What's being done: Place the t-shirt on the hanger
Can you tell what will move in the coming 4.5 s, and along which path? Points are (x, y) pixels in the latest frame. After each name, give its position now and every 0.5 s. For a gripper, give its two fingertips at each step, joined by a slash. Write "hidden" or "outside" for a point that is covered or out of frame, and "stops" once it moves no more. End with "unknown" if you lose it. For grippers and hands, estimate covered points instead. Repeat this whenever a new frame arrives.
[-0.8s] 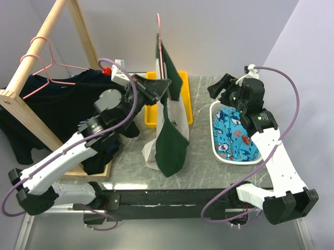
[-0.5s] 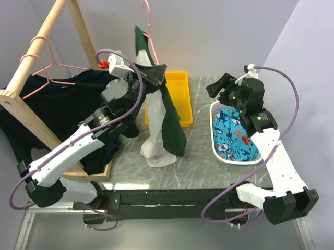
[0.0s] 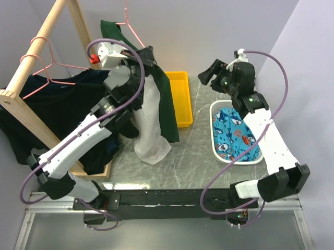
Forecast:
green and white t-shirt: (147, 99) (135, 93) (127, 91) (116, 90) (107, 91) (105, 95) stops
pink wire hanger: (133, 35) (119, 31) (108, 31) (90, 32) (75, 37) (73, 45) (75, 48) stops
robot's left gripper: (149, 47)/(149, 46) (135, 36)/(135, 36) (127, 34)/(127, 34) (111, 37)/(111, 36) (95, 39)/(95, 39) (94, 47)/(94, 46) (95, 52)/(96, 51) (93, 61)/(100, 42) (99, 65)/(113, 51) (147, 93)/(165, 91)
robot's right gripper: (199, 75)/(212, 81) (195, 67)/(207, 73) (193, 64)/(206, 69) (189, 67)/(202, 72) (185, 70)/(198, 74) (179, 73)/(192, 76) (154, 91)/(167, 88) (154, 89)/(169, 85) (163, 89)/(179, 87) (192, 97)/(209, 101)

